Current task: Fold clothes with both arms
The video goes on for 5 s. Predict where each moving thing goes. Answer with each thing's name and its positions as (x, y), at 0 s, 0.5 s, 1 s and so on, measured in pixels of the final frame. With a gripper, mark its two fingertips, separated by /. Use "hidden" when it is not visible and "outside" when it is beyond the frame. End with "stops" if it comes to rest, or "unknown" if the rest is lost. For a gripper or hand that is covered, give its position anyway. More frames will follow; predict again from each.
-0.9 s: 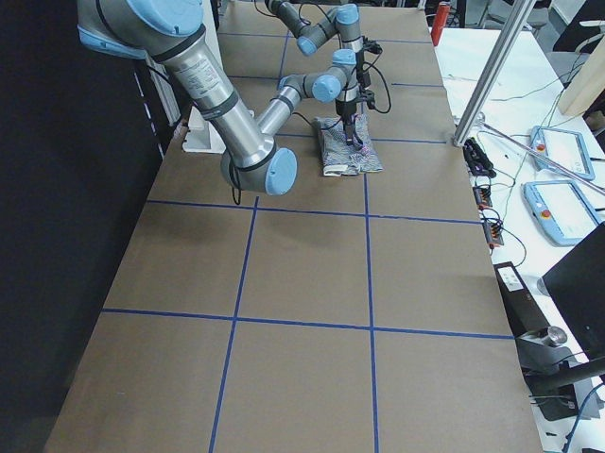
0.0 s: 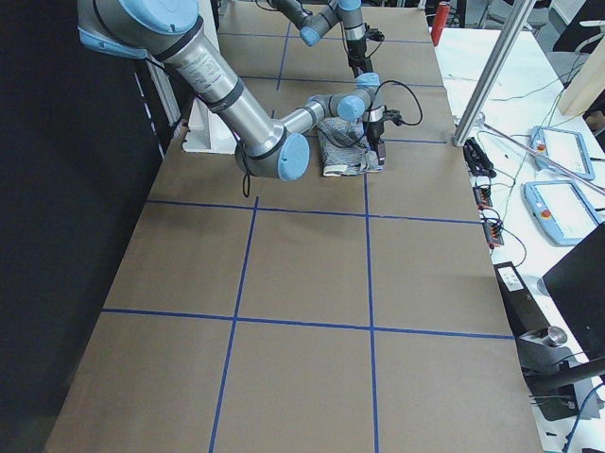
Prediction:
robot's left gripper: (357, 79)/(367, 84) (357, 77)/(367, 82) (366, 59)/(375, 64) (374, 13)/(378, 21) outside outside outside stops
robot's right gripper: (373, 155)/(380, 165) (400, 167)/(410, 178) (418, 168)/(429, 184) (419, 210)/(434, 234) (366, 259)/(376, 290) (324, 280)/(330, 313) (313, 293)/(314, 328) (316, 295)/(315, 331) (322, 292)/(320, 328) stops

